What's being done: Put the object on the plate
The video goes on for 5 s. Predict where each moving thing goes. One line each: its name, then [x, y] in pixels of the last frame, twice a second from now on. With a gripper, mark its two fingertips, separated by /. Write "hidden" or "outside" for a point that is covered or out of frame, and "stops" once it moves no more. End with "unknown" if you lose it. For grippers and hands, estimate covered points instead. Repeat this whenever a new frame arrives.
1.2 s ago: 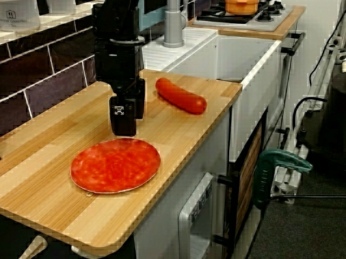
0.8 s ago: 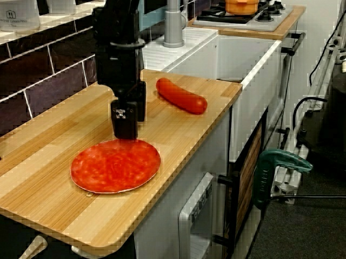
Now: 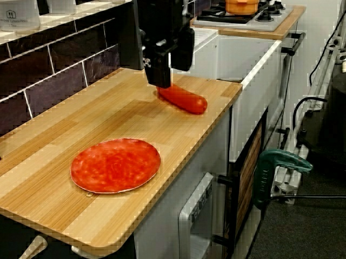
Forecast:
red toy sausage: [181, 97] [181, 97] [180, 97] [178, 97] [177, 98] [155, 106] [120, 121] [91, 135] [84, 147] [95, 148] [106, 149]
black robot gripper: [161, 86]/[181, 70] [183, 77]/[203, 62] [185, 84]/[204, 70] [183, 96]/[200, 82] [181, 108]/[197, 94] [160, 123]/[176, 108] [128, 140]/[144, 122] [100, 157]/[118, 137] [94, 170]/[111, 149] [105, 170]/[121, 149] [117, 169]/[131, 149]

